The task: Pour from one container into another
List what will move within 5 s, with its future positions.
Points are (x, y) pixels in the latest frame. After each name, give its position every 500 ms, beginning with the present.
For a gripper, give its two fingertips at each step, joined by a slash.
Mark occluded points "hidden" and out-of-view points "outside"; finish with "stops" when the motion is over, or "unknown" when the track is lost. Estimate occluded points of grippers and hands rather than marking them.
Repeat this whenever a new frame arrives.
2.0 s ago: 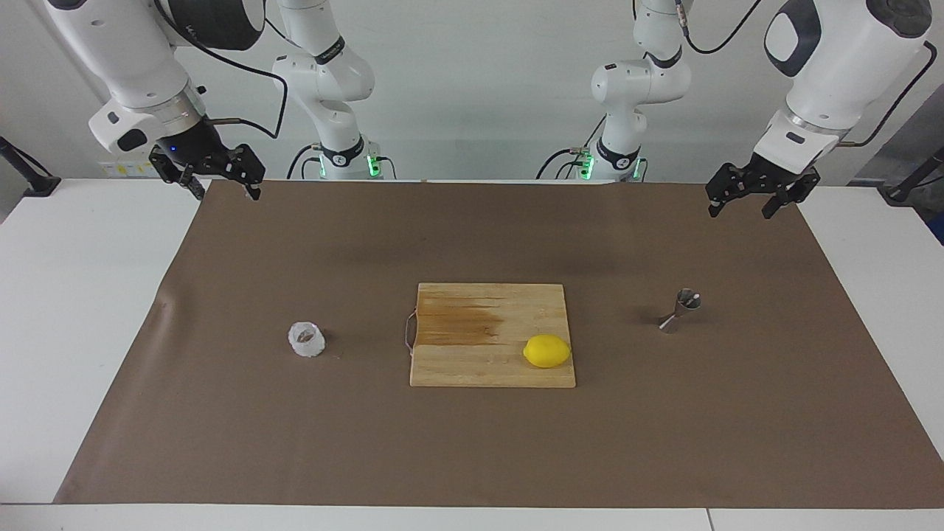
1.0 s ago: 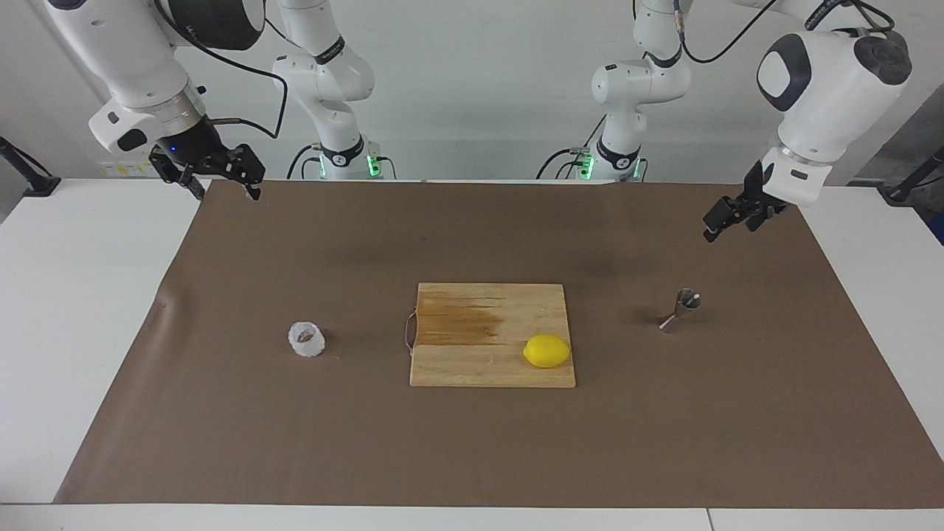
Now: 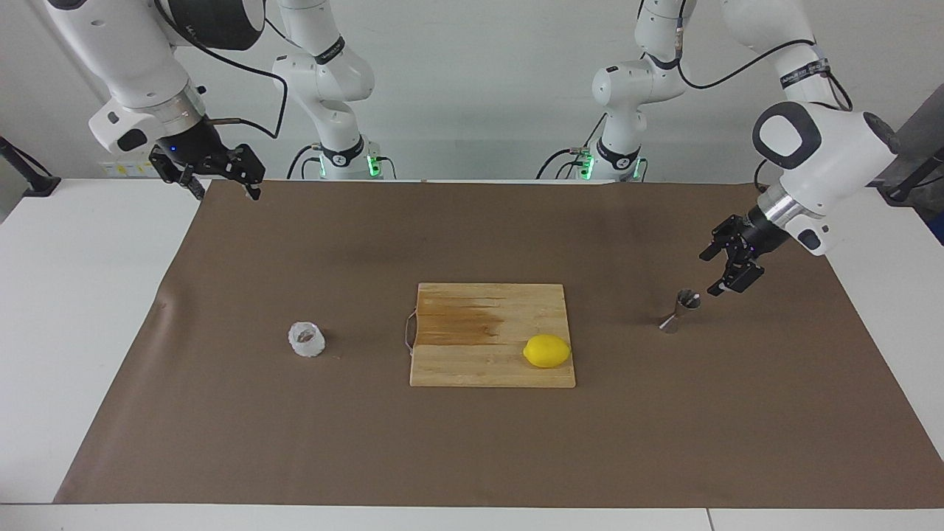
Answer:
robot's left gripper: (727, 308)/(697, 276) (728, 311)/(689, 283) (722, 312)/(681, 287) (716, 313)/(675, 290) (718, 313)/(676, 291) (707, 316)/(667, 296) (707, 316)/(671, 298) (704, 316)/(672, 300) (703, 316)/(674, 301) stops

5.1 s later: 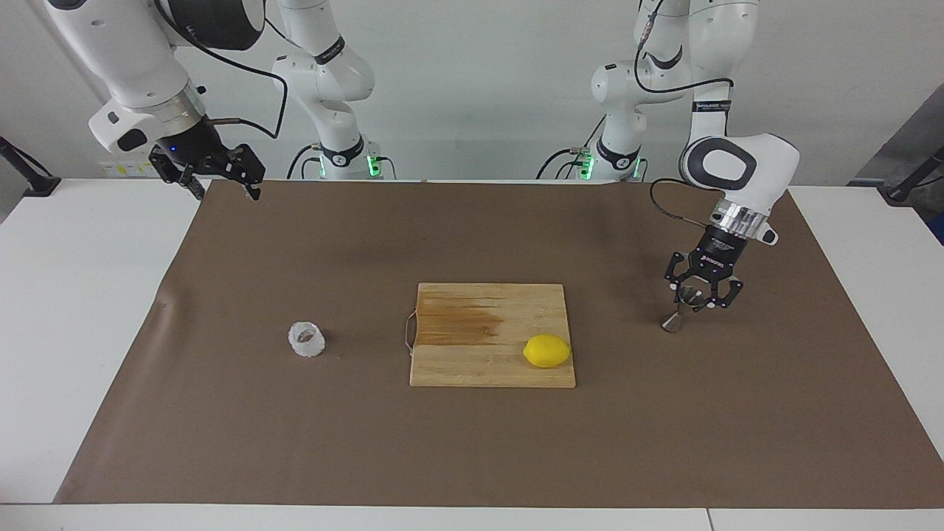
metal jigger: (683, 310) (683, 308) (691, 299) (692, 300) (677, 300) (583, 292) (538, 292) (481, 296) (461, 307) (456, 307) (450, 310)
robot's left gripper: (696, 315)/(677, 305) (693, 314)/(681, 308) (695, 315)/(684, 310) (694, 318)/(687, 315) (647, 320)/(640, 316) (577, 310)/(570, 306) (531, 307)/(524, 302) (472, 313)/(466, 308) (451, 322)/(446, 317) (440, 324)/(434, 320) (440, 328)/(435, 323)

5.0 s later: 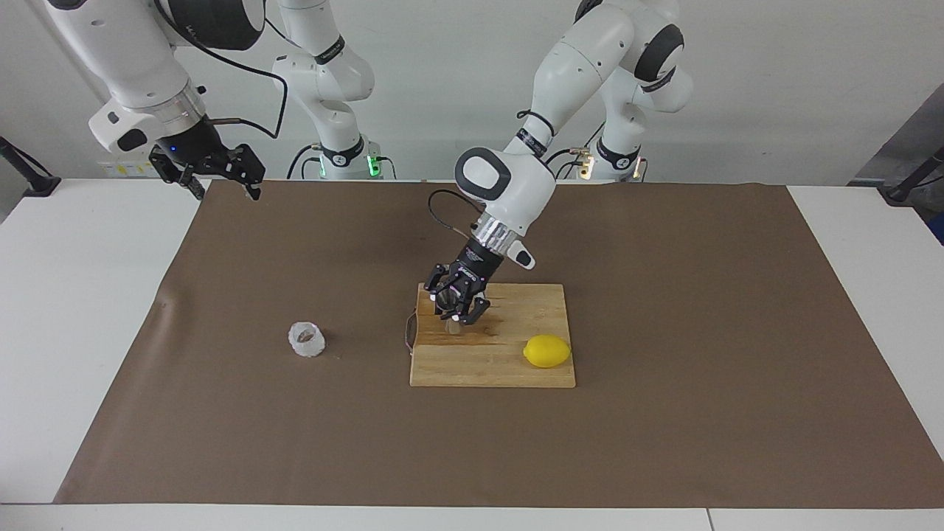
robot's left gripper: (440, 328)/(435, 323) (444, 331)/(439, 326) (449, 334)/(436, 323) (452, 335)/(435, 321) (458, 336)/(433, 316) (460, 330)/(428, 304) (461, 315)/(428, 290) (476, 314)/(447, 292) (515, 334)/(482, 311) (540, 349)/(507, 321) (541, 347)/(519, 317)
robot's right gripper: (203, 195)/(255, 195) (203, 195)/(255, 195) (203, 195)/(255, 195) (203, 195)/(255, 195) (203, 195)/(255, 195) (203, 195)/(255, 195) (203, 195)/(255, 195) (203, 195)/(255, 195) (203, 195)/(255, 195) (204, 195)/(256, 192) (204, 230)/(256, 210)

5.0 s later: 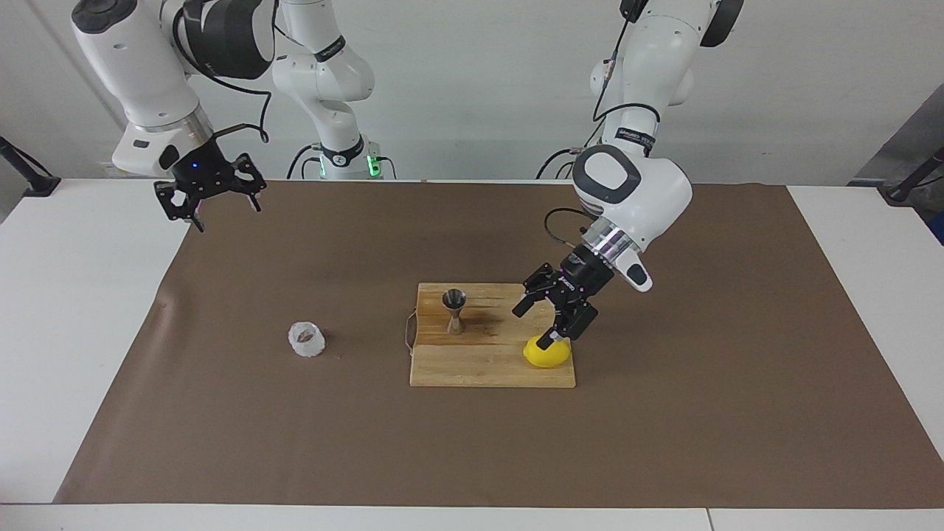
small clear cup: (307, 339) (307, 339) (307, 339) (307, 339) (307, 339) (307, 339) (308, 338) (317, 333) (351, 315) (390, 301) (423, 290)
robot's left gripper: (541, 347)/(519, 317) (564, 335)/(566, 307) (603, 324)/(617, 298) (641, 309)/(678, 296) (678, 278)/(725, 273) (698, 255)/(745, 248) (691, 247)/(739, 241) (693, 244)/(741, 240) (686, 230)/(733, 227) (699, 224)/(747, 223) (704, 222)/(752, 220)
robot's right gripper: (204, 230)/(256, 211) (216, 278)/(255, 247) (242, 332)/(271, 296) (274, 347)/(293, 311) (291, 359)/(307, 323) (302, 360)/(316, 323) (312, 357)/(320, 332) (321, 356)/(328, 336) (359, 332)/(366, 311) (396, 319)/(403, 299) (419, 310)/(425, 292)

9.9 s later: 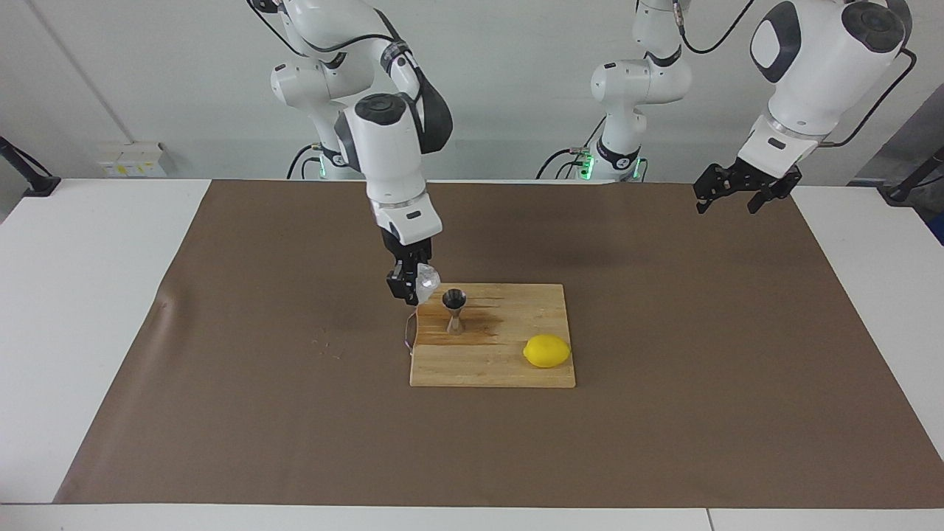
small clear cup: (423, 282) (382, 295) (342, 310) (320, 318) stops
robot's right gripper: (406, 306)/(415, 288) (378, 315)/(389, 295) (335, 333)/(346, 314) (325, 337)/(333, 319) (325, 340)/(342, 306) (321, 311)/(347, 277) (304, 296)/(340, 272) (286, 254)/(331, 250) (236, 212)/(286, 214) (224, 206)/(274, 208) (217, 206)/(268, 208)

